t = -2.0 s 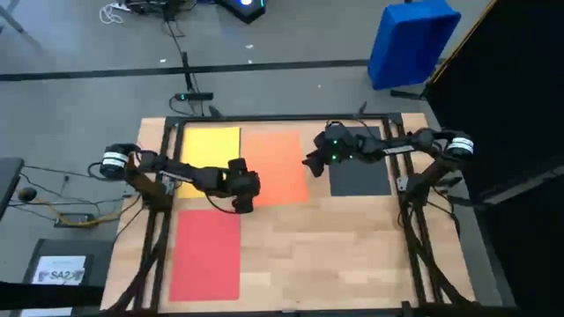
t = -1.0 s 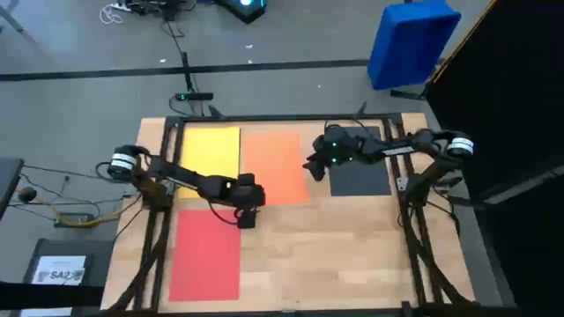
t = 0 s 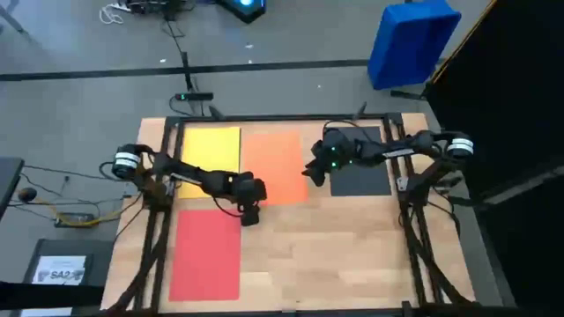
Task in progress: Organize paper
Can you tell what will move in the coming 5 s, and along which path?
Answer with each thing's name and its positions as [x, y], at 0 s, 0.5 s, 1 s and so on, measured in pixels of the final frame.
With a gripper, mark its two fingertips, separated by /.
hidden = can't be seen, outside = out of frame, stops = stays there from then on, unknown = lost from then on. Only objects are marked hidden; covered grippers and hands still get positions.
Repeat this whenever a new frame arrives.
robot's left gripper: [257, 199]/[258, 207] [258, 200]/[258, 205] [259, 200]/[260, 204] [262, 200]/[262, 204] [262, 201]/[262, 204] [262, 201]/[262, 204] [262, 201]/[262, 204] [262, 201]/[262, 204] [258, 199]/[259, 202] [267, 191]/[269, 201] [280, 182]/[283, 194]
robot's right gripper: [302, 173]/[305, 168] [309, 184]/[312, 180] [309, 191]/[312, 188] [310, 198]/[313, 195] [304, 194]/[308, 191] [306, 192]/[309, 190] [306, 193]/[309, 192] [302, 189]/[305, 188] [301, 186]/[301, 186] [297, 184]/[297, 184] [295, 181]/[295, 181]

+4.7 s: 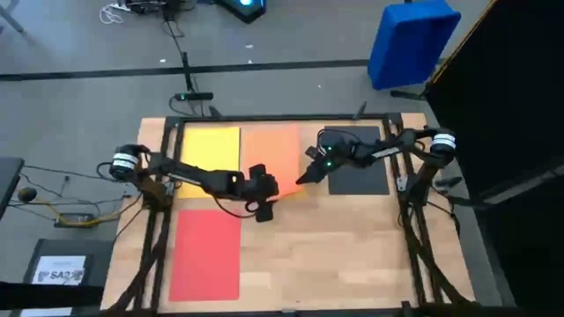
orange paper sheet: [272, 161] [272, 160] [271, 159] [272, 158] [277, 156] [282, 154] stops
robot's left gripper: [276, 187]/[278, 199] [285, 184]/[288, 196] [285, 182]/[289, 193] [281, 176]/[285, 187] [281, 183]/[282, 186] [281, 185]/[281, 185] [280, 186]/[280, 186] [282, 190]/[282, 190] [284, 193]/[284, 193] [282, 191]/[282, 191] [281, 185]/[281, 185]
robot's right gripper: [296, 182]/[296, 182] [295, 181]/[295, 181] [295, 180]/[295, 180] [294, 180]/[294, 180] [295, 180]/[295, 180] [297, 184]/[297, 183] [305, 197]/[304, 197] [306, 179]/[305, 174] [315, 183]/[314, 174] [314, 181]/[313, 171] [305, 180]/[304, 169]

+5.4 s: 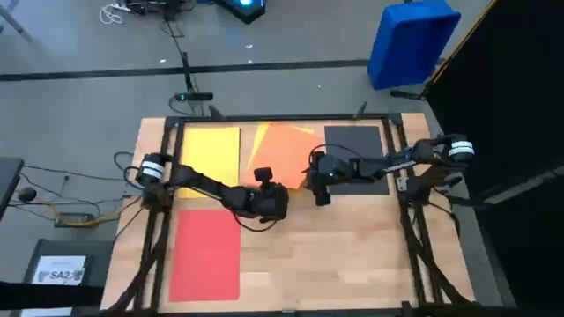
robot's left gripper: [281, 184]/[281, 184] [285, 183]/[285, 183] [286, 184]/[286, 184] [286, 185]/[286, 185] [285, 187]/[285, 187] [282, 194]/[282, 197] [275, 183]/[277, 192] [286, 186]/[287, 196] [290, 180]/[291, 189] stops
robot's right gripper: [302, 185]/[301, 173] [301, 180]/[301, 171] [301, 178]/[301, 173] [299, 183]/[299, 175] [299, 177]/[299, 172] [299, 172]/[299, 172] stops

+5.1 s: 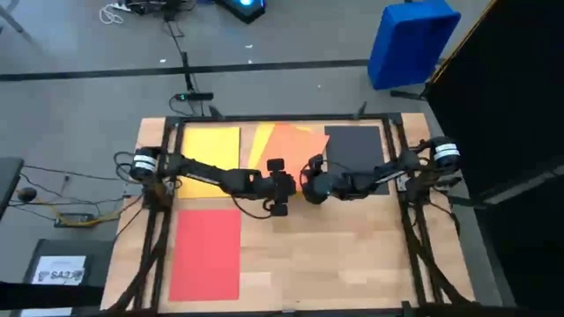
robot's left gripper: [292, 180]/[292, 189] [291, 179]/[292, 188] [290, 179]/[290, 188] [264, 177]/[265, 186] [255, 175]/[257, 183] [253, 176]/[254, 184] stops

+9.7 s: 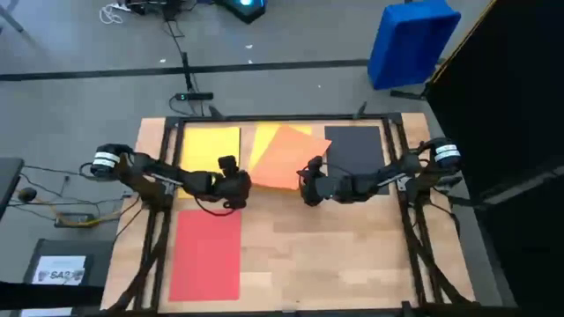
robot's left gripper: [244, 172]/[245, 180] [243, 171]/[245, 179] [243, 171]/[245, 179] [245, 171]/[247, 179] [243, 173]/[245, 180] [246, 172]/[249, 180] [251, 171]/[254, 179] [257, 171]/[260, 180] [263, 171]/[265, 179] stops

